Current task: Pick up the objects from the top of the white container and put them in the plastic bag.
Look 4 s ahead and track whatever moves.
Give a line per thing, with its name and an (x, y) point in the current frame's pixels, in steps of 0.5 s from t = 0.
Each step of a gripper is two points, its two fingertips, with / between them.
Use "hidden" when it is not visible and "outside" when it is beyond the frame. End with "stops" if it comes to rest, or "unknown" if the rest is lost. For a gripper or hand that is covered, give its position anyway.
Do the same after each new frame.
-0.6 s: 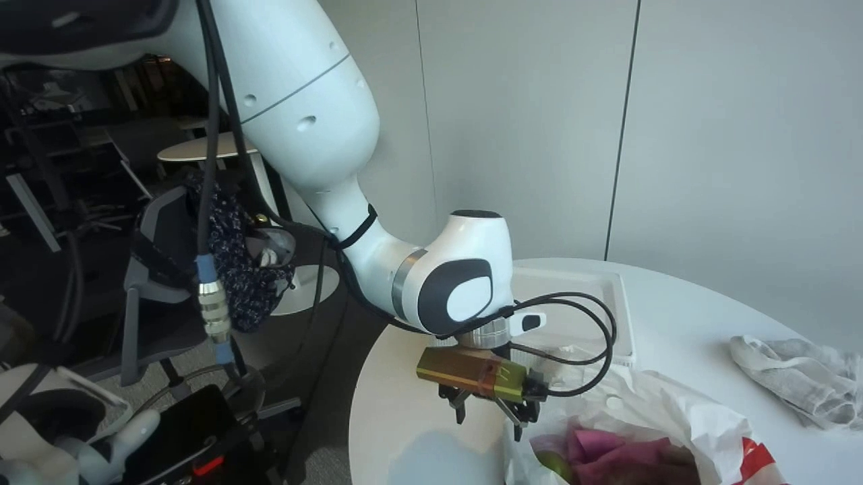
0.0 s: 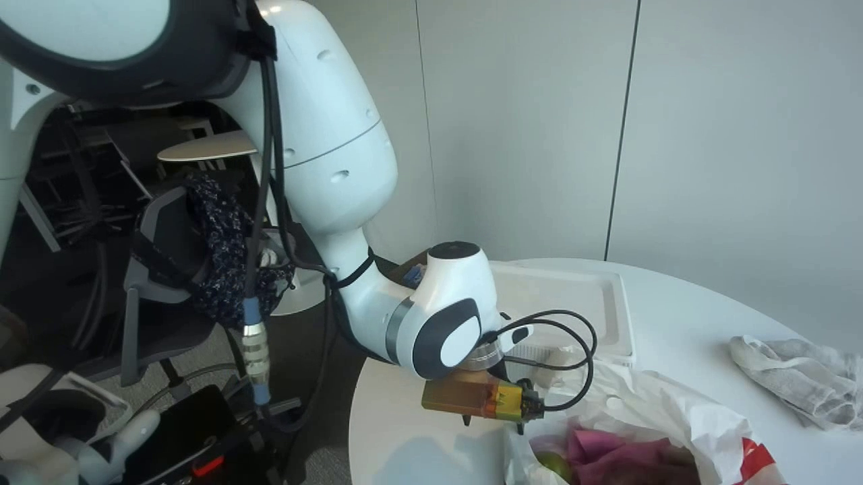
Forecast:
white and red plastic bag: (636, 439) (636, 439) (636, 439) (636, 440) (630, 447) (625, 451) stops
gripper: (515, 428)/(466, 422) (536, 426)/(486, 425) (546, 447)/(496, 445) (537, 445)/(515, 444) (526, 472)/(524, 472) (501, 480)/(499, 478) (491, 445)/(488, 441) (491, 390)/(490, 386) (507, 305)/(506, 302)

